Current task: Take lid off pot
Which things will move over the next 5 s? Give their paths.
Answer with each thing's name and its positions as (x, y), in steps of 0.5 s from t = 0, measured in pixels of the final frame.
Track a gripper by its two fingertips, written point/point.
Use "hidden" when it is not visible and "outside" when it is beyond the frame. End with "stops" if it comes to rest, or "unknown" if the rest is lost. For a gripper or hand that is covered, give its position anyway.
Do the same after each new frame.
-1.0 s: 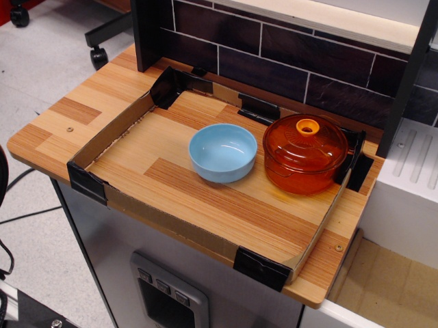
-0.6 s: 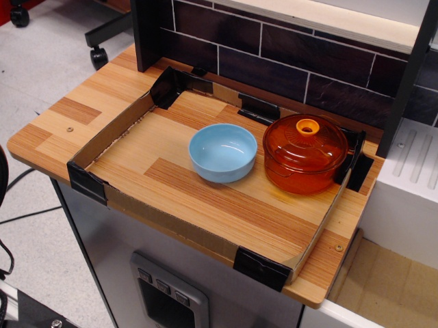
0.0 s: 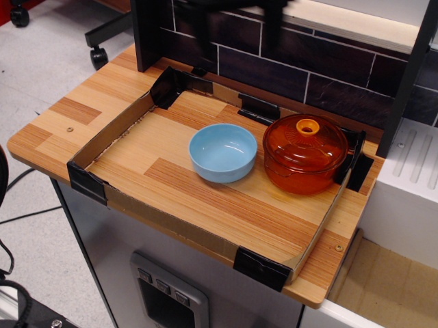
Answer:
orange transparent pot lid: (305, 142) (305, 142) (305, 142) (305, 142) (305, 142) (313, 144) (312, 96) (228, 68) (153, 98) (143, 115) (137, 131)
black robot gripper: (207, 57)/(270, 52) (272, 100)/(331, 94) (287, 122)/(344, 118) (288, 134)/(342, 131) (291, 146)/(339, 146) (302, 146)/(334, 145) (301, 93)/(331, 91) (209, 68)/(240, 64) (129, 98)/(159, 97) (122, 115)/(149, 117) (117, 132)/(144, 133)

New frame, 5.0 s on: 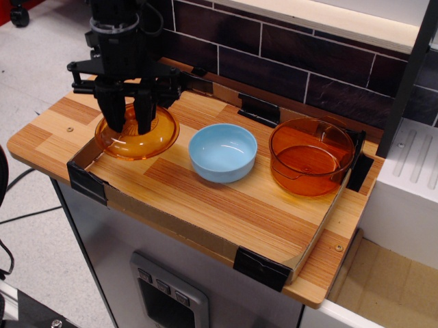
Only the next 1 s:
orange transparent pot lid: (137, 131) (132, 138) (125, 153)
black robot gripper: (117, 132)/(144, 133) (112, 136)/(142, 140) (104, 141)/(152, 147)

